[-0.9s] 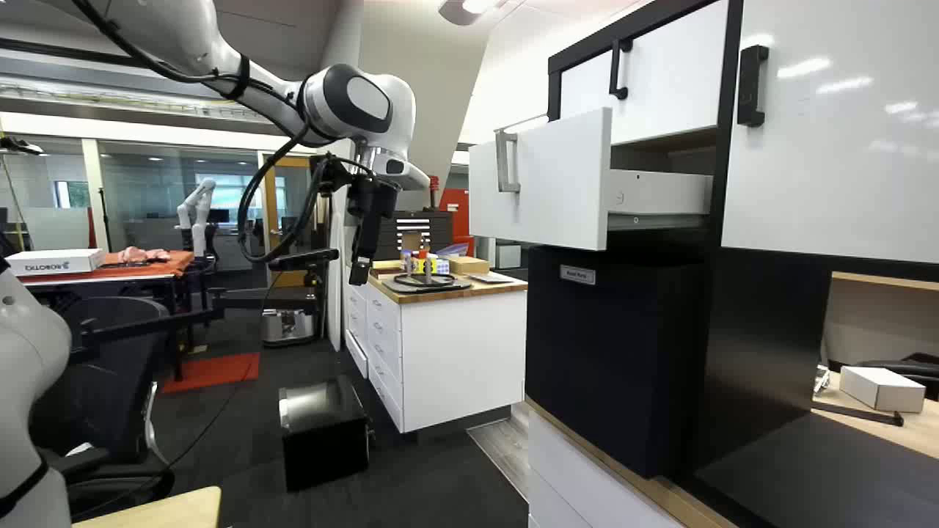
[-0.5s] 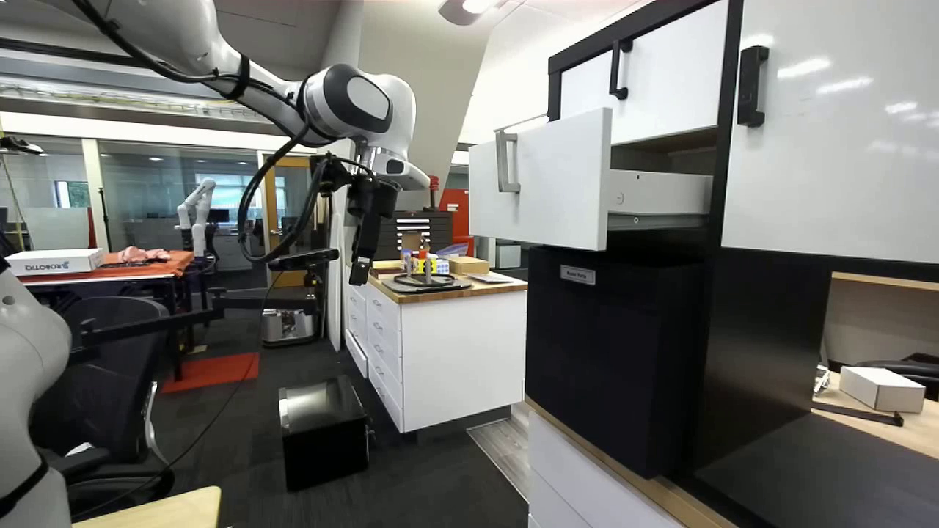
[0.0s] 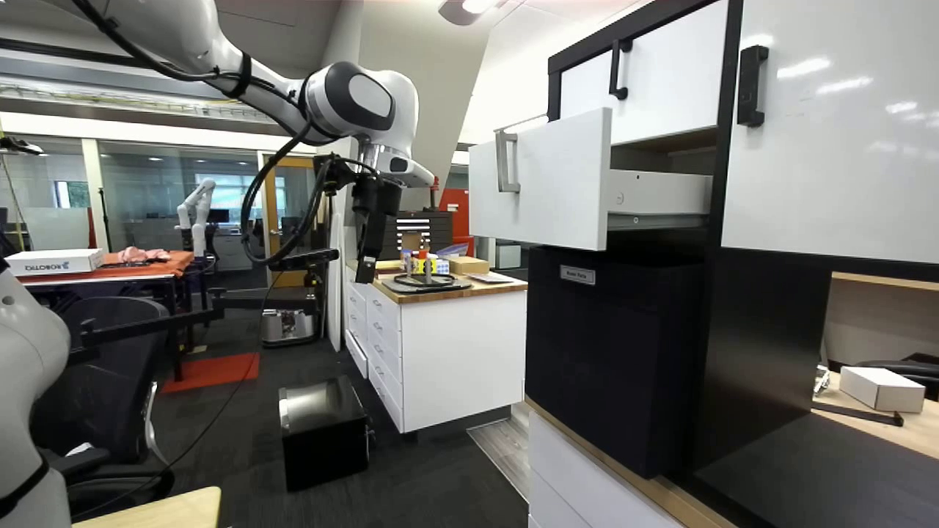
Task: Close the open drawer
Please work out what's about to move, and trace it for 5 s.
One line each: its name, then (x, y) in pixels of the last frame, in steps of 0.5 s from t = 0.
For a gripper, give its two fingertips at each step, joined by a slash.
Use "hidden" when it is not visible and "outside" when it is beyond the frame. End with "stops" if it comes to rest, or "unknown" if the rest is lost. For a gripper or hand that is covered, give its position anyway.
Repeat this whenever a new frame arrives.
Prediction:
white drawer with silver handle: (575, 183) (575, 183) (575, 183) (575, 183) (575, 183) (575, 183) (575, 183) (587, 184) (606, 185) (617, 186) (629, 188)
gripper: (367, 282)/(363, 283) (391, 261)/(389, 259) (413, 228)/(408, 227) (461, 206)/(444, 207) (497, 188)/(470, 193) (517, 186)/(492, 191) (514, 189)/(505, 191) (521, 190)/(516, 191) (564, 191)/(559, 192) (608, 194)/(601, 194) (618, 202)/(610, 202)

